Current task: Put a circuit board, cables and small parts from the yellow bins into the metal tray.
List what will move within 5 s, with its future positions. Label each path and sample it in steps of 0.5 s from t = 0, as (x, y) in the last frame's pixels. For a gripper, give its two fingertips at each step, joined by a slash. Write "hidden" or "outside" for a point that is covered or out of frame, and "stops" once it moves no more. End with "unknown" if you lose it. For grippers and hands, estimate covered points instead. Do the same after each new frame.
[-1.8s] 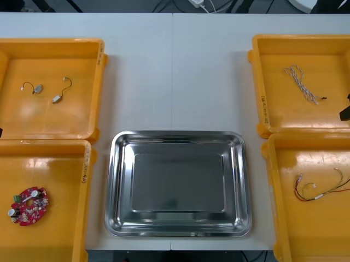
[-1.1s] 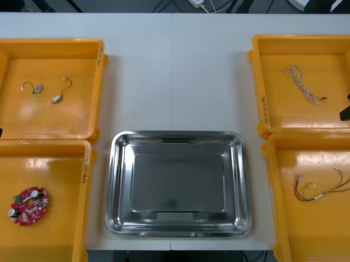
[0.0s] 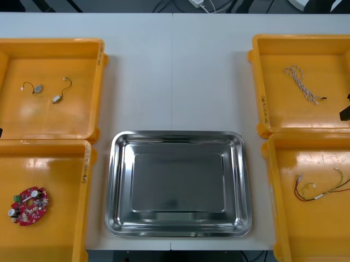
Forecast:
left gripper: outside outside outside outside outside outside outside outside outside (5, 175)/(0, 186) (12, 181)/(6, 193)
right gripper: (341, 116)/(349, 98) (341, 116)/(349, 98) (341, 116)/(349, 98) (341, 116)/(349, 98) (337, 119)/(345, 101) (332, 119)/(341, 101) (326, 126)/(335, 109) (330, 137)/(340, 121) outside outside outside

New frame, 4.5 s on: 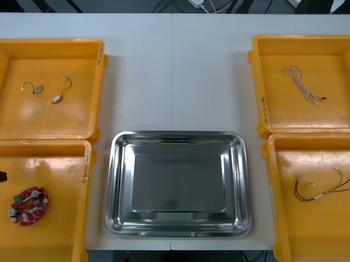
red circuit board: (29, 206) (29, 206) (29, 206) (29, 206) (28, 207) (27, 208) (25, 203) (24, 198) (20, 191) (15, 180) (17, 164)
left gripper: (5, 175)/(0, 186) (12, 181)/(6, 193) (19, 187)/(11, 200) (24, 192)/(16, 205) (24, 195)/(18, 206) (24, 199)/(19, 206) (21, 194)/(17, 201) (18, 189)/(14, 195) (14, 181)/(10, 187) (7, 169)/(4, 175) (11, 152)/(8, 159)
right gripper: outside outside outside (343, 184)/(349, 167) (342, 185)/(347, 168) (340, 186)/(345, 169) (334, 191)/(338, 175) (328, 197)/(331, 181) (322, 203)/(324, 186) (316, 206)/(318, 190) (315, 202)/(316, 192)

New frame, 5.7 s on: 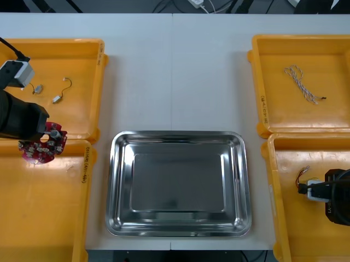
red circuit board: (43, 143) (72, 149) (101, 155) (126, 164) (134, 184) (139, 196) (141, 198) (144, 198) (146, 197) stops
red, black and yellow wire harness: (323, 184) (332, 180) (340, 177) (347, 172) (348, 162) (347, 154) (346, 152) (346, 152) (345, 153) (336, 153) (320, 154)
left gripper: (39, 132)/(36, 138) (69, 138)/(65, 144) (99, 145)/(95, 151) (124, 154)/(120, 160) (132, 174)/(128, 180) (136, 186)/(132, 192) (139, 188)/(134, 195) (142, 187)/(135, 196) (145, 185)/(136, 196) (145, 177)/(136, 190) (143, 165)/(134, 179)
right gripper: (316, 198)/(316, 194) (327, 191)/(328, 188) (339, 185)/(339, 181) (348, 180)/(348, 176) outside outside outside outside outside outside outside

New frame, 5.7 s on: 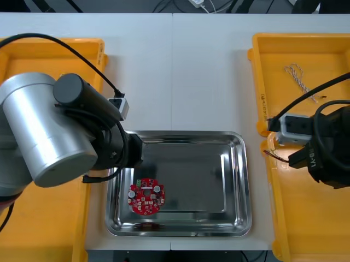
red, black and yellow wire harness: (297, 156) hidden hidden hidden hidden hidden hidden hidden hidden (214, 206) (214, 206)
left gripper: (139, 147)/(132, 163) (117, 122)/(110, 138) (94, 96)/(88, 112) (72, 84)/(67, 100) (56, 76)/(51, 93) (47, 74)/(42, 89) (39, 74)/(35, 87) (32, 73)/(27, 85) (32, 75)/(26, 86) (33, 77)/(27, 87) (38, 77)/(32, 86)
right gripper: (289, 163)/(290, 158) (263, 175)/(264, 171) (238, 187)/(238, 184) (220, 201)/(221, 197) (209, 208)/(210, 204) (206, 210)/(207, 206) (204, 212)/(205, 208) (202, 215)/(203, 210) (205, 216)/(208, 207) (210, 217)/(213, 202) (215, 190)/(220, 172)

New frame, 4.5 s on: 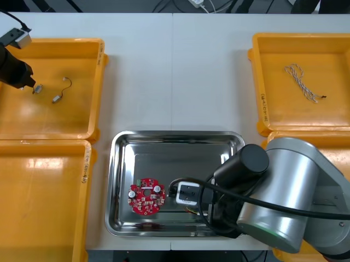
left gripper: (33, 77)/(27, 87) (38, 77)/(32, 86) (40, 78)/(34, 87) (41, 83)/(35, 93) (43, 85)/(36, 95) (41, 87)/(37, 93) (40, 88)/(36, 93) (37, 88)/(33, 93) (32, 83)/(28, 88) (47, 79)/(43, 85) (61, 76)/(58, 81)
right gripper: (210, 217)/(213, 202) (215, 190)/(220, 172) (247, 155)/(254, 135) (279, 125)/(287, 105) (303, 98)/(311, 82) (322, 87)/(330, 72) (328, 78)/(336, 62) (324, 70)/(331, 54) (313, 70)/(320, 57) (308, 78)/(314, 66) (302, 86)/(309, 75)

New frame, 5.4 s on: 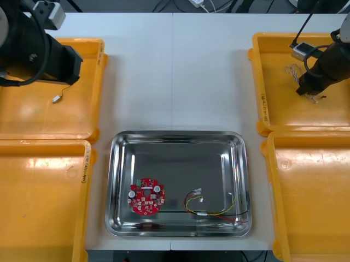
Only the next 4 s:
twisted white cable: (303, 83) (303, 83) (302, 83) (302, 83) (302, 79) (302, 74) (305, 72) (307, 70) (299, 72)
left gripper: (73, 73)/(70, 79) (96, 97)/(92, 102) (118, 121)/(114, 126) (141, 145)/(137, 150) (143, 149)/(139, 154) (145, 153)/(141, 158) (148, 152)/(142, 160) (151, 152)/(143, 162) (149, 135)/(141, 149)
right gripper: (298, 92)/(305, 82) (298, 90)/(304, 82) (298, 89)/(303, 83) (299, 87)/(302, 83) (300, 80)/(304, 77) (302, 74)/(305, 71) (304, 73)/(307, 69) (306, 71)/(309, 68) (298, 74)/(301, 71)

